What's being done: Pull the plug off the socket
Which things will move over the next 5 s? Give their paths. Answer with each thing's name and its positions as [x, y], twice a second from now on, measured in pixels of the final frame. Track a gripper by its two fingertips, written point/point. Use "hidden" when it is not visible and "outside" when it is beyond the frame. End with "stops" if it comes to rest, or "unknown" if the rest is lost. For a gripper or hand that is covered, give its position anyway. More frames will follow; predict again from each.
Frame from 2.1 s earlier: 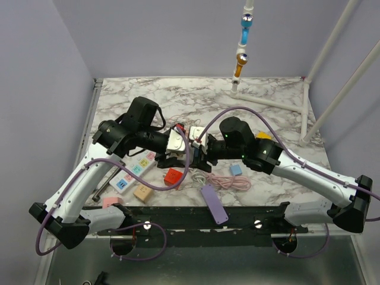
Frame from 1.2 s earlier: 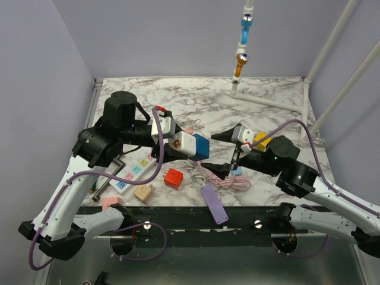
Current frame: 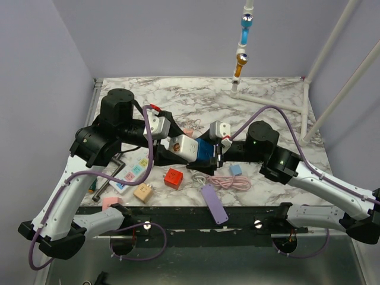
white cube adapter: [183, 148] [184, 148] [183, 150] [169, 153] [165, 142] hidden hidden hidden [150, 177] stops
blue cube socket: [203, 151] [204, 152] [202, 153] [207, 167] [214, 145] [227, 135] [237, 142] [242, 146] [242, 147] [241, 146] hidden
robot's left gripper: [192, 143]/[189, 161] [192, 144]/[188, 162] [187, 144]/[183, 163] [176, 143]/[173, 164] [175, 135]/[176, 152] [161, 149]/[166, 161] [154, 164]/[159, 175] [156, 168]/[160, 179] [156, 165]/[162, 183] [160, 143]/[167, 164] [159, 135]/[169, 154]
robot's right gripper: [186, 164]/[188, 144] [187, 164]/[189, 145] [187, 165]/[188, 145] [201, 181]/[202, 164] [199, 158]/[208, 146] [223, 134]/[236, 134] [231, 140]/[244, 142] [236, 144]/[248, 148] [235, 143]/[252, 149] [224, 125]/[243, 130] [194, 145]/[208, 149]

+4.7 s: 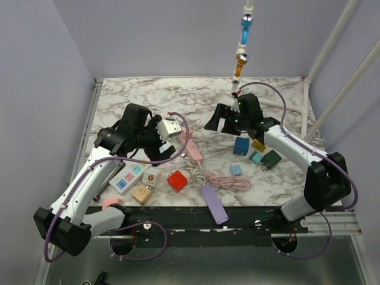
pink power strip: [191, 148] [191, 148] [191, 148] [192, 146] [193, 141] [194, 136] [194, 131] stops
white power strip with coloured sockets: [141, 166] [141, 166] [141, 166] [142, 164] [143, 162] [144, 159] stops
robot's left gripper: [161, 138]/[170, 159] [157, 133]/[169, 151] [156, 131]/[167, 149] [153, 129]/[166, 147] [153, 108]/[163, 132] [169, 115]/[177, 138] [172, 112]/[180, 135] [174, 117]/[182, 139] [178, 123]/[181, 131] [180, 123]/[183, 132] [182, 125]/[184, 132]
robot's right gripper: [206, 128]/[221, 131] [191, 146]/[203, 151] [187, 147]/[194, 153] [188, 148]/[190, 150] [188, 136]/[191, 137] [189, 130]/[194, 129] [192, 134]/[198, 132] [192, 136]/[197, 133] [192, 137]/[197, 134] stops

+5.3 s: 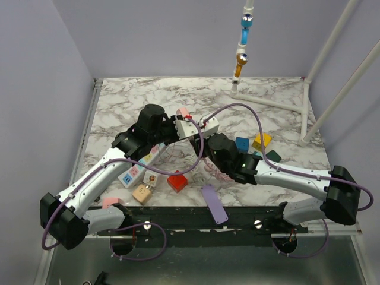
pink power strip: [192, 130] [192, 129] [202, 129] [215, 130] [208, 130] [206, 126] [207, 125] [207, 126] [206, 126] [202, 126] [199, 126]
white power strip with coloured sockets: [145, 159] [145, 158] [156, 152] [170, 145] [161, 148] [158, 146] [159, 144] [159, 144] [157, 146] [154, 147] [152, 148]
robot's left gripper: [182, 126]/[184, 132] [182, 124]/[183, 131] [176, 133]/[177, 140] [173, 140]/[174, 146] [176, 141]/[177, 147] [167, 143]/[169, 149] [171, 160]/[172, 166] [168, 152]/[174, 171] [162, 109]/[174, 129] [171, 112]/[181, 130] [176, 104]/[185, 123]
robot's right gripper: [193, 138]/[198, 135] [194, 136]/[200, 133] [206, 133]/[211, 131] [213, 134]/[219, 133] [207, 137]/[213, 136] [205, 128]/[210, 127] [206, 129]/[211, 128] [206, 129]/[212, 129] [204, 131]/[209, 130] [198, 128]/[204, 126] [197, 130]/[202, 128]

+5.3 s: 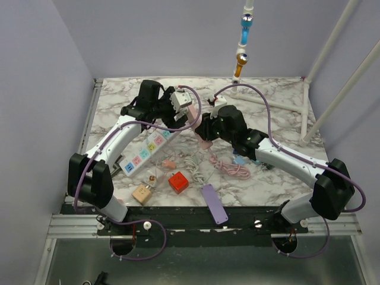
pink power strip: [198, 126] [197, 126] [196, 126] [196, 130] [196, 131] [196, 130] [200, 129] [213, 126] [208, 120] [202, 116] [201, 121]
white power strip with coloured sockets: [150, 148] [150, 148] [149, 149] [148, 150] [147, 150] [147, 150] [147, 150] [151, 149] [153, 135] [155, 126] [160, 131]
small light blue charger: [239, 160] [239, 160] [238, 161] [237, 162] [237, 162] [237, 161] [238, 161] [239, 161] [237, 158] [232, 154] [232, 154]
robot's left gripper: [177, 106]/[185, 124] [182, 114]/[183, 117] [181, 114]/[182, 117] [181, 115]/[182, 118] [181, 117]/[182, 120] [180, 115]/[181, 118] [180, 115]/[182, 118] [184, 117]/[185, 121] [170, 89]/[172, 92] [167, 82]/[169, 85] [163, 86]/[172, 96]
robot's right gripper: [196, 130]/[201, 128] [196, 129]/[201, 128] [184, 130]/[196, 125] [183, 126]/[191, 122] [184, 125]/[188, 123] [183, 123]/[188, 122] [184, 123]/[189, 122] [204, 125]/[209, 125] [198, 110]/[204, 110] [195, 112]/[202, 112] [190, 109]/[206, 109]

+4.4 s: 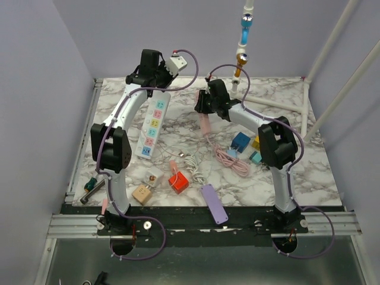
white power strip with coloured sockets: [154, 124] [160, 131] stops
robot's left gripper: [167, 80]/[169, 83] [164, 84]/[171, 93] [158, 83]/[173, 96] [136, 104]/[155, 112] [120, 121]/[139, 125] [130, 122]/[149, 127] [129, 119]/[149, 123] [124, 128]/[144, 131] [123, 125]/[144, 129] stops
robot's right gripper: [196, 109]/[201, 109] [191, 109]/[204, 109] [197, 111]/[215, 111] [237, 106]/[255, 112] [274, 116]/[290, 128] [273, 123]/[290, 132] [273, 125]/[291, 133] [271, 130]/[288, 137] [260, 133]/[278, 136] [261, 128]/[280, 132] [261, 128]/[280, 132]

